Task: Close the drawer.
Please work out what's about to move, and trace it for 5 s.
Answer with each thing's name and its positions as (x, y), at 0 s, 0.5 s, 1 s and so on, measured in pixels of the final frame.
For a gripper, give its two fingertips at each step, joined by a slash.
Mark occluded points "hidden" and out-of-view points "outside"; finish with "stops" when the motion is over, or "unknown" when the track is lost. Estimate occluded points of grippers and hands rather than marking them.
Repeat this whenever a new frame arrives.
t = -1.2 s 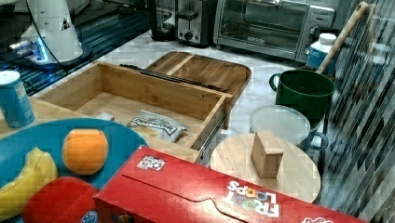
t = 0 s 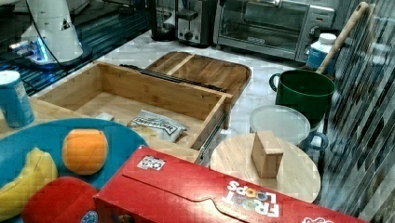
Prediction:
wooden drawer with black handle: (141, 110) (141, 110) (141, 110) (141, 110) (141, 110) (135, 114) (130, 118) (121, 125) (99, 143) (81, 158) (81, 158)
black robot gripper: outside outside (201, 40)/(204, 41) (193, 58)/(197, 58) (186, 75)/(189, 76) (181, 82)/(184, 82) (177, 88)/(180, 89) (170, 96)/(174, 97) (152, 113)/(156, 113) (133, 128)/(137, 129) (130, 128)/(134, 129)

